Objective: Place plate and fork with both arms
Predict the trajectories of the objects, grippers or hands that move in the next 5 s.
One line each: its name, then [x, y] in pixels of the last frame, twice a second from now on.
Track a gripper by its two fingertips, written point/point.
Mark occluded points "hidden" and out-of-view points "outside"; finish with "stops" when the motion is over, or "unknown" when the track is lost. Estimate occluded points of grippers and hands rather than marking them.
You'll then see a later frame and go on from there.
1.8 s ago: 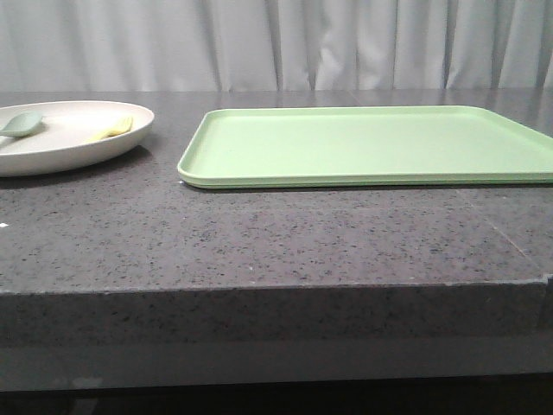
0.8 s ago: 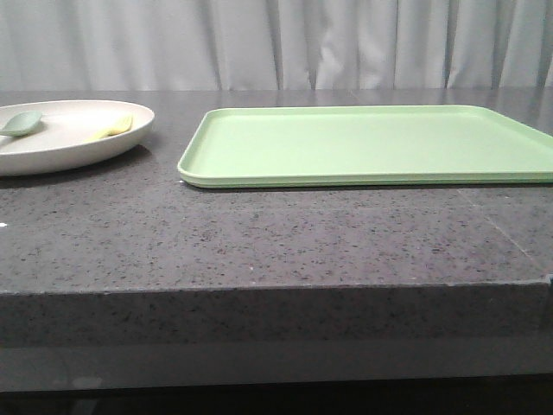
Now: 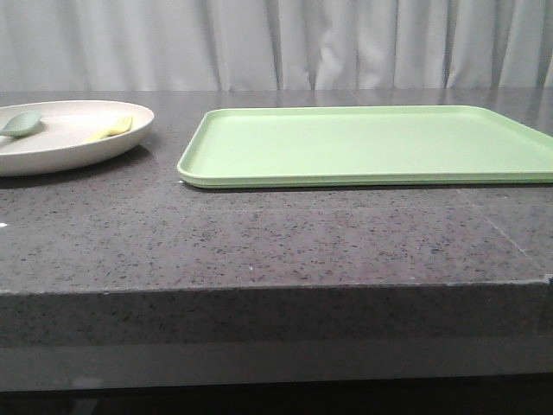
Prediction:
cream round plate: [38, 138] [38, 138] [38, 138] [38, 138] [38, 138] [38, 138] [38, 138] [38, 138] [40, 134] [64, 93] [127, 39]
yellow plastic fork: [105, 133] [105, 133] [105, 133] [105, 133] [105, 133] [105, 133] [105, 133] [105, 133] [106, 132] [130, 95] [206, 36]
pale green spoon: [9, 129] [9, 129] [9, 129] [9, 129] [9, 129] [9, 129] [9, 129] [9, 128] [11, 122] [26, 81] [96, 31]
robot's left gripper: outside outside outside outside outside outside outside outside outside outside [32, 32]/[35, 30]

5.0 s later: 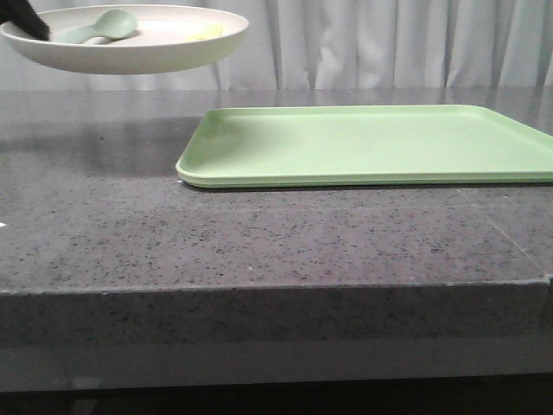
cream round plate: [124, 39] [282, 52] [340, 87] [383, 115] [391, 126] stops
yellow plastic fork: [204, 35] [346, 47] [392, 87] [426, 118] [435, 127] stops
pale green spoon: [93, 30] [240, 47] [290, 82] [327, 111] [333, 122] stops
robot's left gripper: [30, 32]/[32, 30] [181, 56]/[184, 54] [259, 100]/[261, 98] [285, 118]/[287, 117] [284, 129]/[288, 127] [266, 85]/[295, 70] outside outside outside outside outside
robot's right gripper: outside outside outside outside outside outside outside outside [478, 19]/[540, 26] [426, 74]/[480, 79] [419, 101]/[463, 106]

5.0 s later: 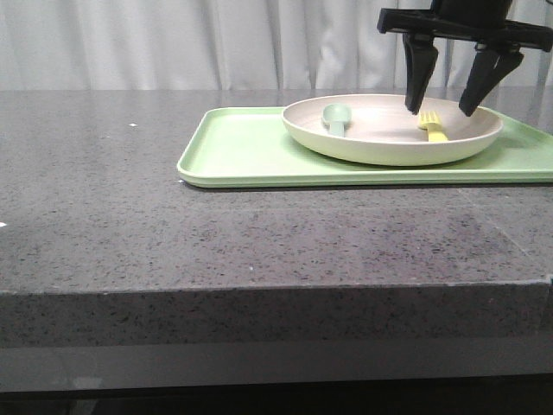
yellow plastic fork: [435, 131] [436, 131] [437, 131] [436, 131] [435, 104] [472, 55] [536, 40] [538, 111] [532, 135] [528, 141] [526, 144]
robot's right gripper: [419, 101]/[463, 106] [426, 119]/[445, 121] [430, 119]/[448, 121] [428, 126]/[446, 127] [426, 109]/[440, 111] [432, 46]/[446, 48] outside [538, 119]/[548, 121] [527, 125]/[539, 128] [517, 122]/[549, 128] outside

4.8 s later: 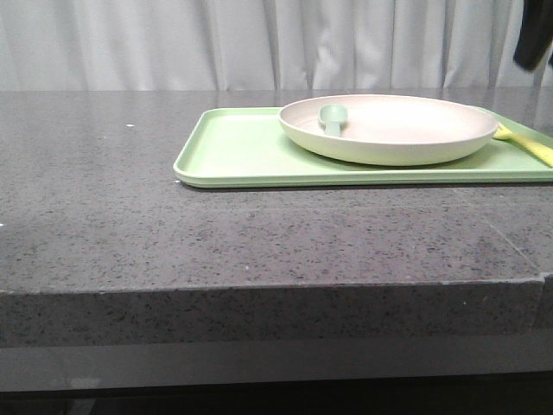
robot's right gripper: [531, 54]/outside outside outside outside outside stops

